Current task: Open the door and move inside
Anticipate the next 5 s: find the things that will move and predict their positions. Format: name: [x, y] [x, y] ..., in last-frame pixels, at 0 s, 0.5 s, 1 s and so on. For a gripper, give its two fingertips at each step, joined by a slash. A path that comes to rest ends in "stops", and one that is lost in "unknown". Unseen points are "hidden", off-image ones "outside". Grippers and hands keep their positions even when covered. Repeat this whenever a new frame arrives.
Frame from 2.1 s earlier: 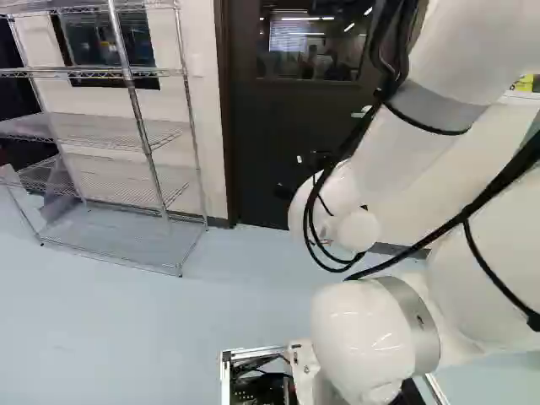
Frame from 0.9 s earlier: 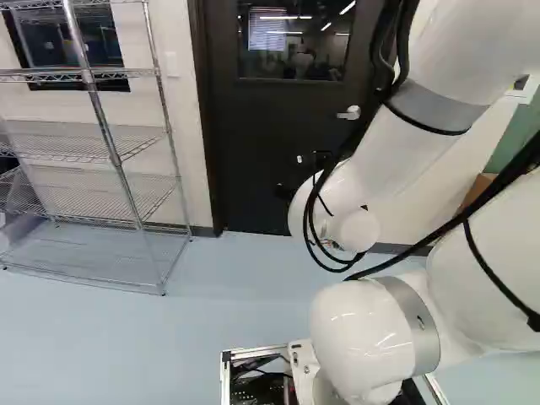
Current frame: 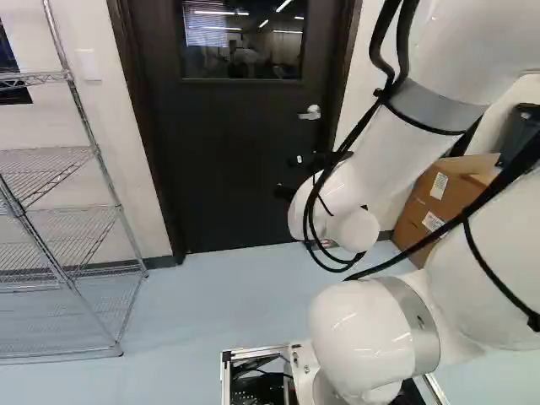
dark door with window: [243, 110] [251, 113] [256, 117] [257, 121] stops
robot's right gripper: [279, 183]/[316, 182] [279, 183]/[316, 182] [279, 183]/[316, 182] [279, 183]/[316, 182] [279, 183]/[316, 182] [280, 180]/[316, 179] [283, 174]/[318, 174] [288, 162]/[323, 162] [295, 151]/[330, 152] [299, 139]/[334, 141] [301, 127]/[337, 129]

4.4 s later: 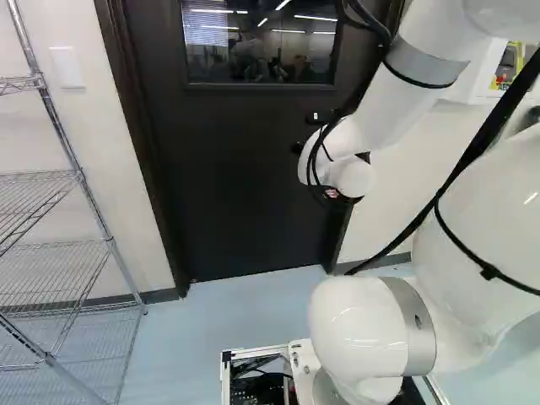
robot's right gripper: [298, 141]/[333, 143] [301, 130]/[336, 132] [302, 118]/[337, 119] [301, 108]/[336, 107] [303, 106]/[336, 105] [301, 106]/[335, 105] [300, 115]/[332, 114] [300, 123]/[331, 122] [299, 131]/[329, 130] [299, 138]/[328, 137] [297, 144]/[325, 143]

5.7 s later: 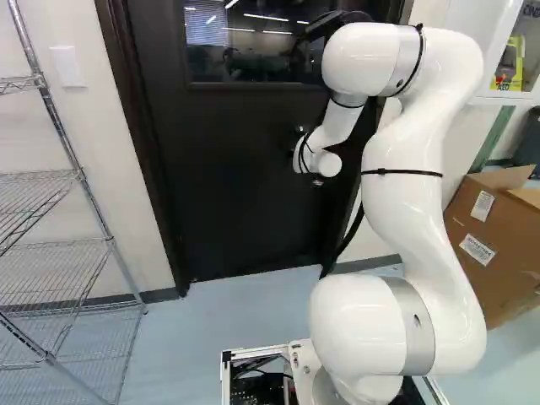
dark door with window: [251, 120] [246, 119] [240, 118] [235, 118] [232, 117] stops
robot's right gripper: [291, 150]/[317, 149] [284, 147]/[309, 145] [277, 144]/[301, 141] [271, 142]/[294, 138] [267, 140]/[289, 135] [269, 140]/[291, 135] [275, 141]/[298, 137] [281, 144]/[305, 140] [286, 147]/[310, 143] [288, 150]/[314, 147] [291, 154]/[318, 151]

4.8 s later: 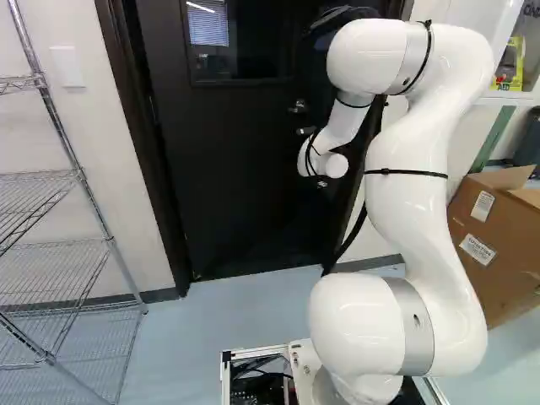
robot's right gripper: [290, 153]/[316, 150] [293, 156]/[320, 154] [297, 161]/[325, 159] [300, 166]/[331, 164] [307, 171]/[339, 170] [318, 176]/[353, 177] [324, 181]/[360, 183] stops

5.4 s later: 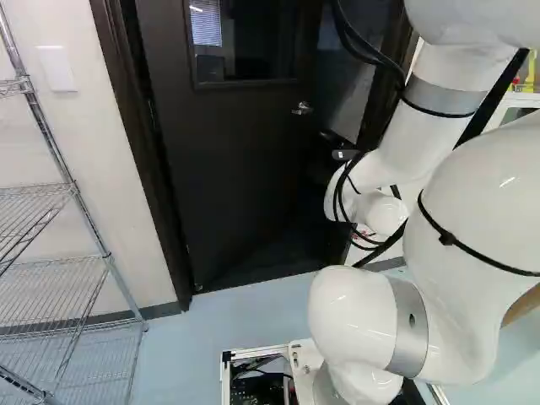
dark door with window: [233, 121] [221, 126] [208, 132] [196, 138] [166, 149] [148, 162] [142, 170] [148, 173] [151, 175] stops
robot's right gripper: [324, 182]/[360, 184] [324, 182]/[360, 184] [324, 182]/[360, 184] [324, 182]/[360, 184] [324, 182]/[360, 184] [324, 182]/[360, 184] [324, 182]/[360, 184] [324, 182]/[360, 184] [324, 182]/[360, 184] [320, 181]/[356, 182] [314, 180]/[349, 181]

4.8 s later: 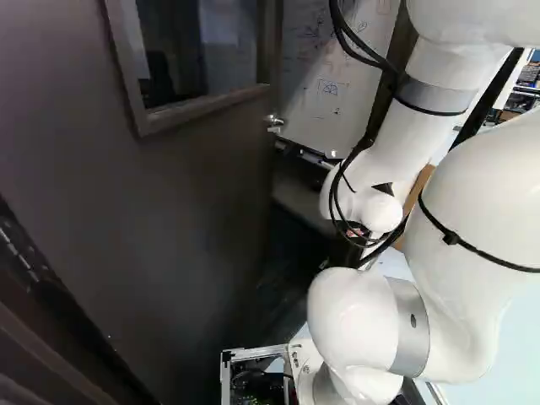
dark door with window: [152, 175] [152, 175] [152, 175] [152, 175] [152, 175] [150, 175] [147, 175] [143, 175] [137, 174] [130, 173] [125, 172]
robot's right gripper: [317, 181]/[353, 182] [308, 180]/[343, 179] [297, 179]/[331, 177] [286, 178]/[320, 175] [274, 178]/[307, 173] [262, 177]/[294, 171] [250, 177]/[281, 170] [238, 177]/[269, 168] [226, 177]/[257, 167] [214, 178]/[245, 167] [202, 178]/[232, 166]

